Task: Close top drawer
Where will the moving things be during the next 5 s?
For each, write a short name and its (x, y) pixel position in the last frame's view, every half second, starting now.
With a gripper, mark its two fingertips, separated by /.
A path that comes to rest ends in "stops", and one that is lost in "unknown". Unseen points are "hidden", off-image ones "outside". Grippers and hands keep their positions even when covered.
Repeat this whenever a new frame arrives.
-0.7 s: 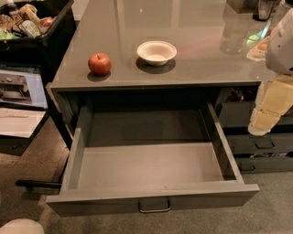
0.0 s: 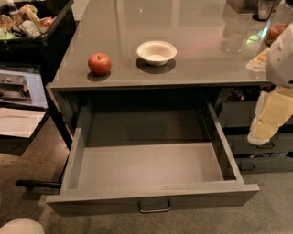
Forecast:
gray drawer with metal handle: (151, 154) (151, 154) (151, 154) (151, 154) (151, 154) (151, 154) (150, 151) (150, 145) (149, 140) (149, 125) (147, 113)
robot gripper: (247, 66)/(255, 142) (246, 103)/(254, 175) (244, 140)/(252, 211) (235, 181)/(238, 222) (225, 213)/(224, 222) (216, 211)/(216, 216) (214, 203)/(213, 215) (214, 192)/(212, 217) (214, 181)/(211, 218) (212, 160)/(205, 207) (198, 144)/(190, 186)

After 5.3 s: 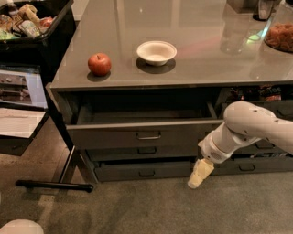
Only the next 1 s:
robot gripper: (199, 144)/(192, 186) (193, 133)/(185, 173) (192, 128)/(183, 166)

